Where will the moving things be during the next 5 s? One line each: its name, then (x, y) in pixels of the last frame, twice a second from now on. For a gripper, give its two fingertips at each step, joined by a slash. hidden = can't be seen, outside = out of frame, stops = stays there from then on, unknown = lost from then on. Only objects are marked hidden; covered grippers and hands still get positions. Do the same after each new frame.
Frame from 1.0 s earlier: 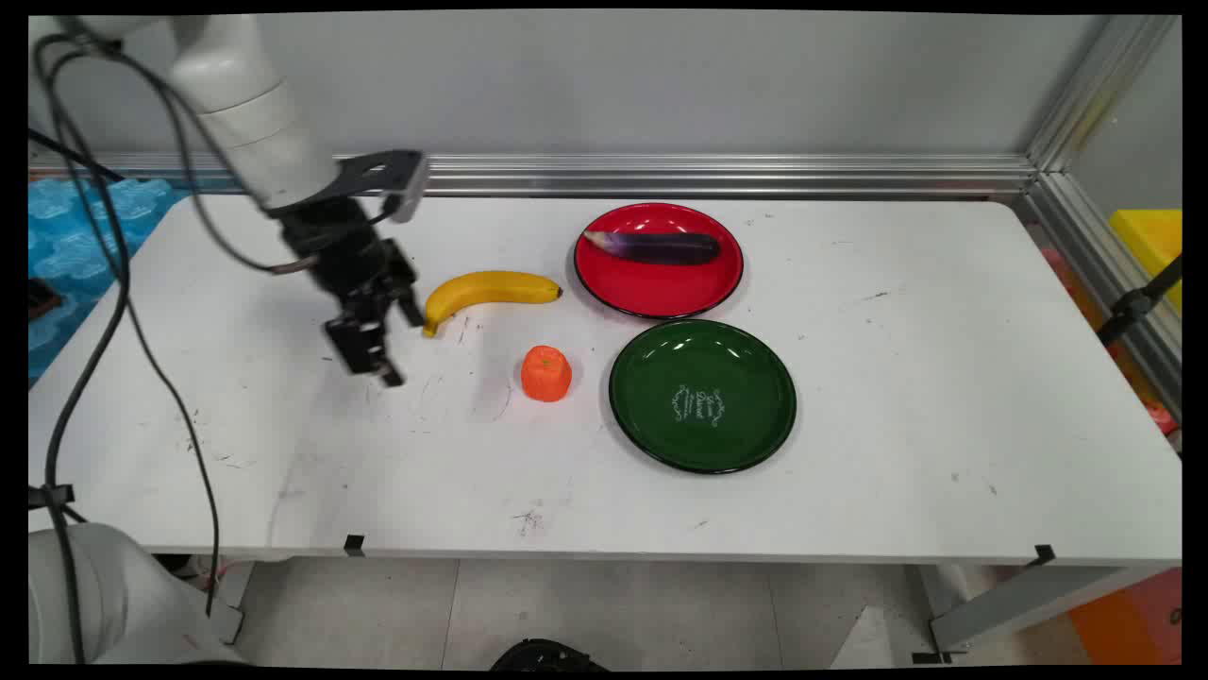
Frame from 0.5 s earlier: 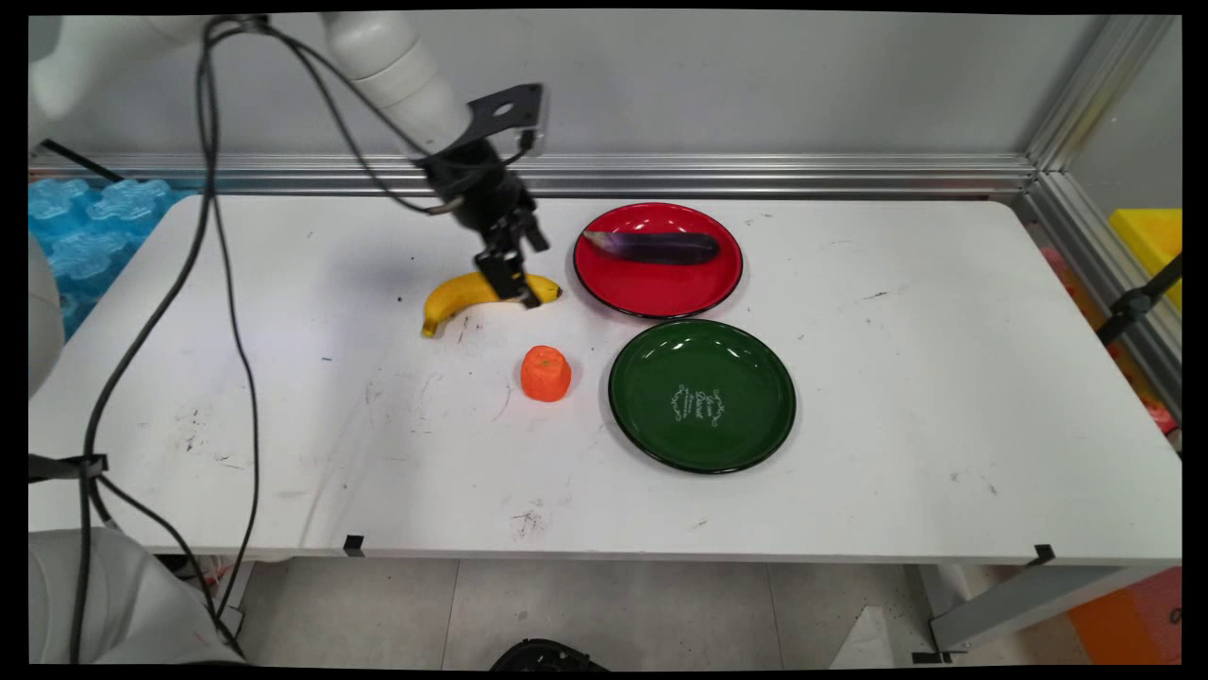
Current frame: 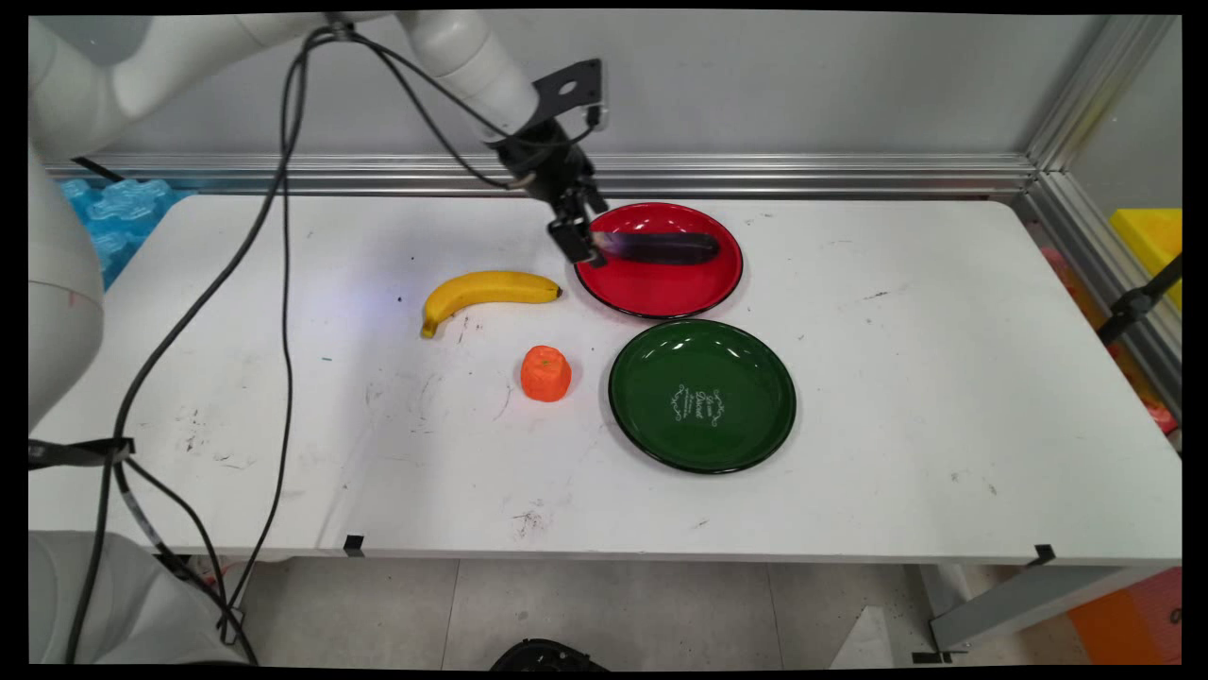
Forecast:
purple eggplant: (657, 247) (657, 247) (657, 247) (658, 246) (661, 244) (662, 234) (647, 232) (597, 253) (545, 282) (527, 303) (532, 318)
black robot gripper: (598, 264)/(604, 212) (638, 255)/(643, 207) (661, 263)/(664, 217) (663, 265)/(666, 227) (666, 264)/(670, 232) (669, 257)/(673, 225) (659, 257)/(662, 225) (607, 278)/(615, 244) (552, 311)/(562, 273) (535, 333)/(544, 293) (541, 343)/(550, 295)

